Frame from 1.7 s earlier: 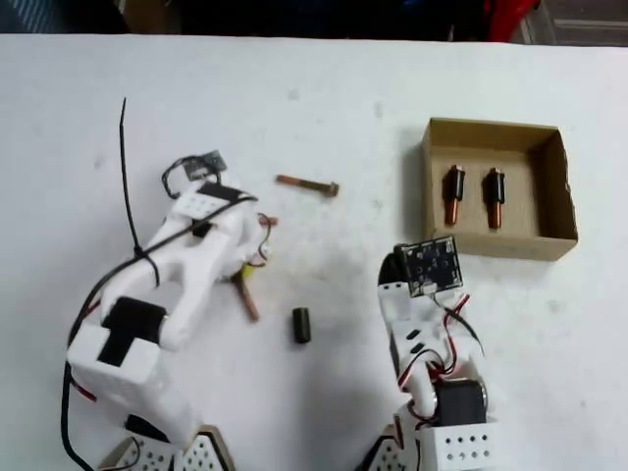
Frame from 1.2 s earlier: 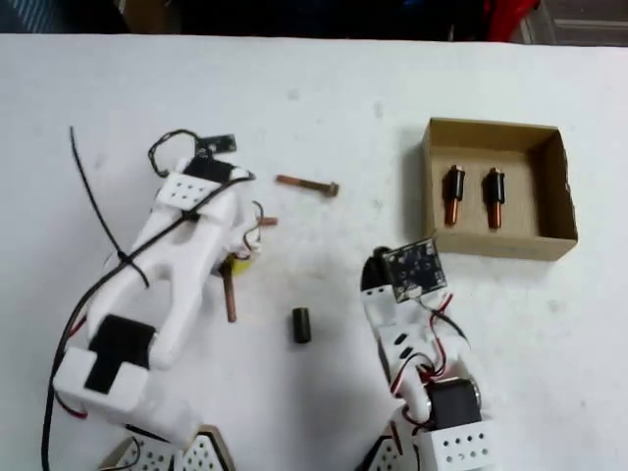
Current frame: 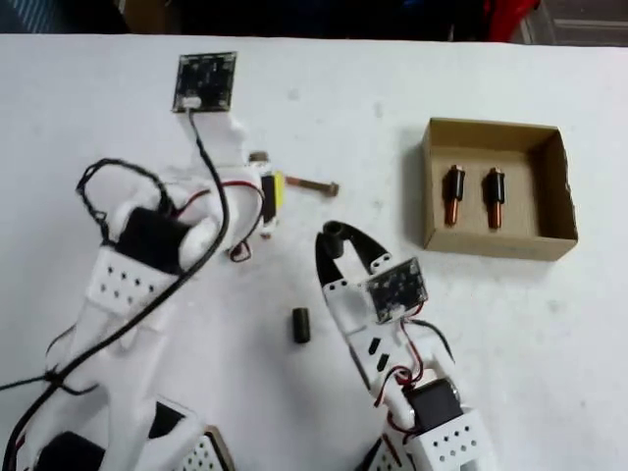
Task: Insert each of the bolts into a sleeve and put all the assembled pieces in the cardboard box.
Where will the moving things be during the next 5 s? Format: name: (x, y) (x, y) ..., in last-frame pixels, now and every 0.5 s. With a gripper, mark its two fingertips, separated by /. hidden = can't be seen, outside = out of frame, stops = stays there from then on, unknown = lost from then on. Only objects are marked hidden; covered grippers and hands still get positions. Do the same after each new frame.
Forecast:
copper bolt: (261, 181) (282, 164) (302, 148) (318, 155) (315, 167) (312, 174) (313, 183) (315, 203) (320, 220) (329, 224) (337, 227)
left gripper: (255, 168)/(276, 171) (275, 151)/(297, 153) (295, 135)/(319, 136) (310, 142)/(334, 143) (307, 155)/(330, 156) (304, 162)/(329, 162) (304, 172)/(329, 171) (306, 193)/(330, 193) (302, 201)/(330, 203) (288, 181)/(328, 186) (263, 169)/(308, 175)

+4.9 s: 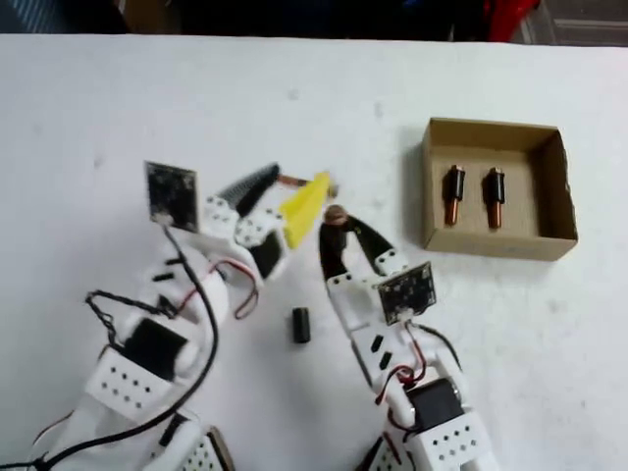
copper bolt: (336, 227) (342, 230) (349, 233) (350, 233) (361, 241) (360, 243) (402, 227) (443, 211) (474, 186) hidden hidden
black sleeve: (336, 234) (342, 235) (349, 237) (350, 237) (361, 241) (360, 243) (402, 228) (443, 212) (474, 184) hidden hidden
left gripper: (278, 165)/(327, 172) (205, 186)/(233, 190) (132, 208)/(138, 209) (140, 233)/(146, 234) (165, 262)/(173, 263) (178, 290)/(185, 291) (179, 296)/(186, 297) (181, 302)/(188, 303) stops
right gripper: (324, 225)/(346, 216) (330, 227)/(353, 219) (337, 229)/(360, 222) (338, 229)/(361, 222) (346, 232)/(370, 224) (346, 234)/(369, 225) (388, 219)/(412, 213) (430, 205)/(454, 201) (462, 180)/(485, 180) (481, 166)/(502, 169) (483, 174)/(502, 177)

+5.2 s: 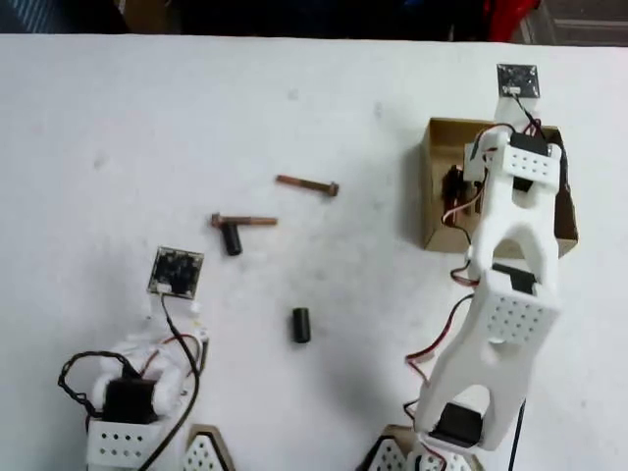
left gripper: (182, 305)/(188, 306) (182, 305)/(188, 306) (182, 305)/(188, 306) (182, 305)/(188, 306) (182, 305)/(188, 306) (182, 305)/(188, 306) (175, 304)/(182, 304) (156, 304)/(163, 303) stops
right gripper: (479, 178)/(496, 181) (471, 179)/(491, 183) (466, 174)/(488, 178) (463, 165)/(487, 168) (460, 157)/(486, 158) (436, 144)/(465, 142) (378, 158)/(408, 148) (357, 186)/(388, 170) (362, 234)/(391, 220) (355, 280)/(382, 268) (334, 298)/(361, 286)

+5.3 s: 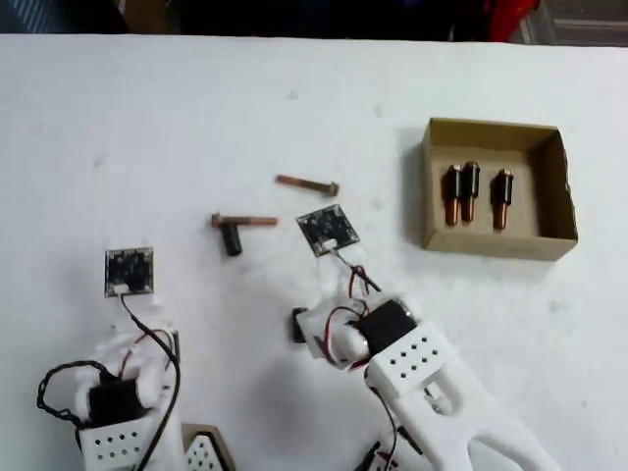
black sleeve: (301, 325) (301, 325) hidden (301, 325) (300, 325) (313, 317) (331, 304) hidden hidden hidden hidden
right gripper: (322, 308)/(348, 296) (317, 310)/(344, 301) (304, 312)/(331, 305) (295, 321)/(321, 316) (291, 329)/(312, 327) (303, 323)/(322, 320) (326, 307)/(344, 302) (350, 280)/(369, 273) (362, 272)/(381, 265) (365, 276)/(384, 268) (366, 277)/(385, 269)

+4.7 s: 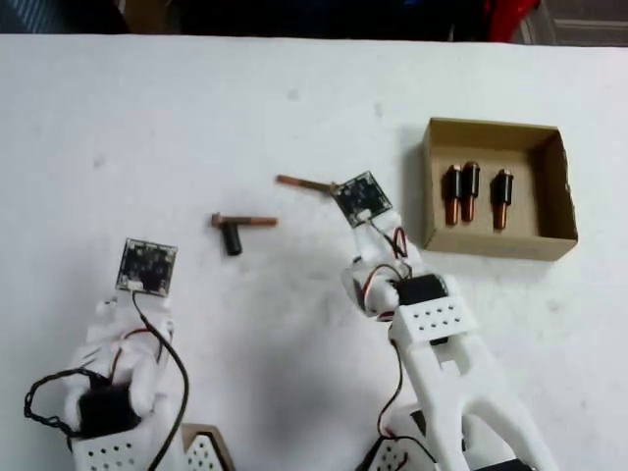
left gripper: (153, 297)/(160, 298) (155, 296)/(162, 297) (158, 283)/(165, 284) (184, 249)/(195, 251) (209, 227)/(231, 230) (219, 225)/(253, 227) (224, 218)/(257, 215) (223, 219)/(254, 213) (227, 213)/(258, 205) (220, 210)/(251, 204) (214, 227)/(241, 227)
right gripper: (366, 277)/(385, 269) (365, 272)/(384, 264) (361, 252)/(381, 243) (361, 255)/(381, 247) (360, 262)/(380, 253) stops

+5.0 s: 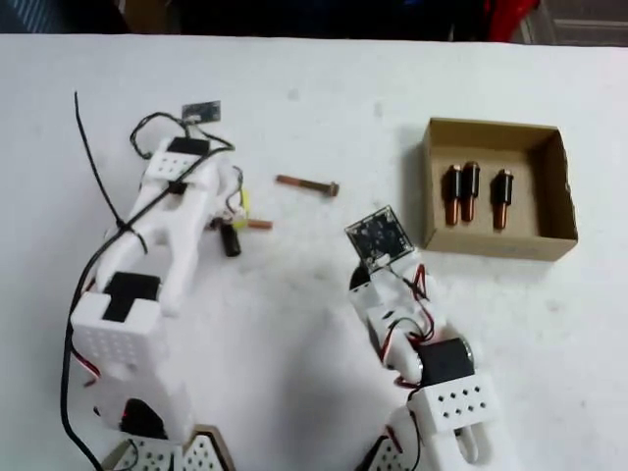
left gripper: (214, 227)/(241, 227) (211, 216)/(238, 215) (210, 210)/(240, 204) (209, 227)/(237, 227) (218, 216)/(249, 210) (220, 215)/(251, 208) (221, 217)/(251, 209) (224, 221)/(251, 206) (227, 222)/(247, 206) (230, 220)/(241, 211) (230, 220)/(239, 211)

